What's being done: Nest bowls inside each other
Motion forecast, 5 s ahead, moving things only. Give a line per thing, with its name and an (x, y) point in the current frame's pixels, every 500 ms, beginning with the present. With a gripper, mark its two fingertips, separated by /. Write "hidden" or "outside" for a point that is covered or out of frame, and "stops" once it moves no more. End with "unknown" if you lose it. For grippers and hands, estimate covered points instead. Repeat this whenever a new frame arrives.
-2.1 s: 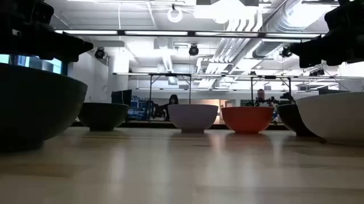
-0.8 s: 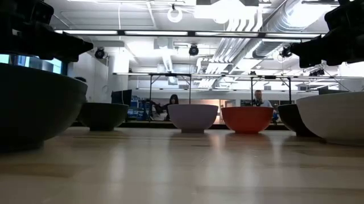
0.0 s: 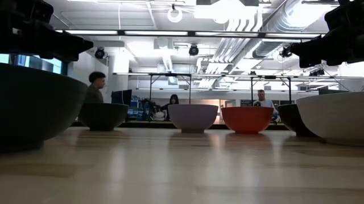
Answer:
robot's left gripper: (92, 45)/(83, 42) (93, 35)/(84, 32) (92, 21)/(84, 16) (92, 24)/(84, 16) (93, 27)/(85, 21) (94, 28)/(86, 22) (94, 34)/(86, 28) (94, 32)/(86, 25) stops
robot's right gripper: (292, 50)/(290, 50) (292, 49)/(290, 50) (292, 29)/(290, 31) (288, 28)/(286, 30) (287, 16)/(286, 18) (303, 41)/(303, 41) (288, 36)/(287, 37) (266, 59)/(266, 60) (261, 96)/(263, 97) (255, 100)/(258, 101) (255, 100)/(258, 101)

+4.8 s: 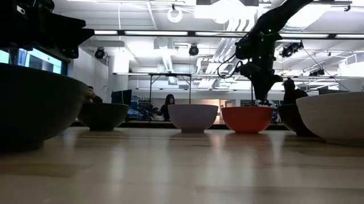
red bowl: (247, 120) (247, 120) (247, 120) (247, 118) (233, 96) (214, 81) (201, 93) (195, 102) (194, 105) (192, 109) (192, 110)
robot's left gripper: (94, 32)/(86, 25) (94, 33)/(86, 26) (94, 33)/(86, 26) (94, 33)/(86, 26) (94, 33)/(86, 26) (94, 33)/(86, 25) (94, 33)/(86, 25) (93, 40)/(85, 32) (93, 42)/(85, 35) (93, 45)/(85, 39) (98, 58)/(99, 54)
robot's right gripper: (256, 100)/(259, 101) (260, 107)/(263, 108) (256, 113)/(258, 114) (257, 112)/(257, 112) (243, 90)/(243, 90) (228, 79)/(228, 79) (207, 87)/(207, 87) (204, 103)/(204, 103) (204, 103)/(206, 104) (204, 81)/(208, 85) (214, 14)/(212, 22)

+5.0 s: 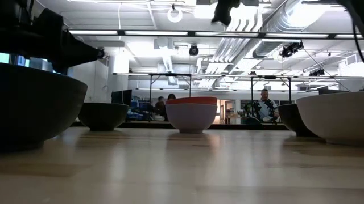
dark gray bowl: (103, 116) (103, 116) (103, 116) (103, 116) (103, 116) (103, 116) (103, 116) (103, 116) (103, 116) (104, 116) (119, 99)
robot's left gripper: (98, 58)/(99, 54) (99, 38)/(98, 31) (98, 29)/(95, 21) (90, 42)/(95, 37) (109, 37)/(113, 35) (103, 65)/(105, 64) (101, 88)/(103, 87) (95, 101)/(97, 101) (97, 107)/(100, 107) (98, 108)/(98, 108) (105, 104)/(105, 104)
robot's right gripper: (214, 14)/(212, 22) outside outside outside outside outside outside outside stops

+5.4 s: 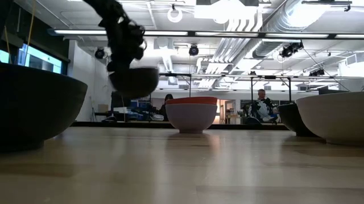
red bowl: (192, 110) (189, 110) (186, 110) stops
lavender bowl: (191, 118) (189, 118) (186, 117) stops
dark gray bowl: (134, 83) (151, 89) (167, 95) (183, 101) stops
robot's left gripper: (128, 80)/(128, 80) (167, 62)/(167, 62) (181, 87)/(181, 87) (172, 96)/(172, 96) (172, 96)/(172, 96) (172, 96)/(172, 96) (174, 94)/(176, 91) (166, 67)/(167, 61) (160, 31)/(159, 23) (153, 16)/(151, 6) (151, 13)/(149, 4)
robot's right gripper: outside outside outside outside outside outside outside (287, 40)/(292, 44) (321, 75)/(328, 76) (324, 95)/(332, 94) (318, 99)/(325, 99)

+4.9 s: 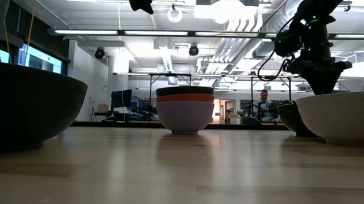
black bowl: (308, 120) (308, 120) (305, 119) (300, 119) (290, 109) (271, 85) (252, 61) (232, 52) (211, 66) (190, 80) (187, 91)
robot's left gripper: (151, 13)/(149, 4) (138, 21)/(135, 15) (126, 16)/(125, 9) (123, 10)/(123, 1) (127, 7)/outside (127, 8)/outside (126, 9)/(125, 1) (112, 24)/(112, 19) (100, 29)/(100, 23) (98, 26)/(98, 19) (98, 26)/(98, 19)
robot's right gripper: (319, 99)/(327, 98) (320, 97)/(327, 98) (339, 108)/(348, 109) (318, 110)/(326, 111) (314, 111)/(314, 111) (306, 108)/(306, 108) (281, 65)/(281, 65) (239, 46)/(239, 46) (210, 62)/(210, 62) (206, 77)/(206, 77) (208, 87)/(208, 87)

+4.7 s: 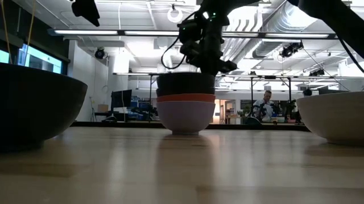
white bowl: hidden hidden hidden hidden hidden hidden (45, 113) (64, 101) (102, 72) (145, 51) (176, 56)
robot's left gripper: (98, 26)/(98, 19) (98, 26)/(98, 19) (80, 41)/(76, 32) (56, 83)/(48, 73) (60, 93)/(54, 87) (54, 102)/(47, 96) (52, 105)/(50, 103) (60, 105)/(60, 104) (100, 77)/(100, 77) (141, 53)/(141, 53) (173, 58)/(173, 58)
robot's right gripper: (206, 85)/(206, 85) (207, 87)/(209, 88) (193, 61)/(202, 67) (194, 24)/(197, 34) (210, 11)/(212, 24) outside/(220, 3) outside outside outside outside outside

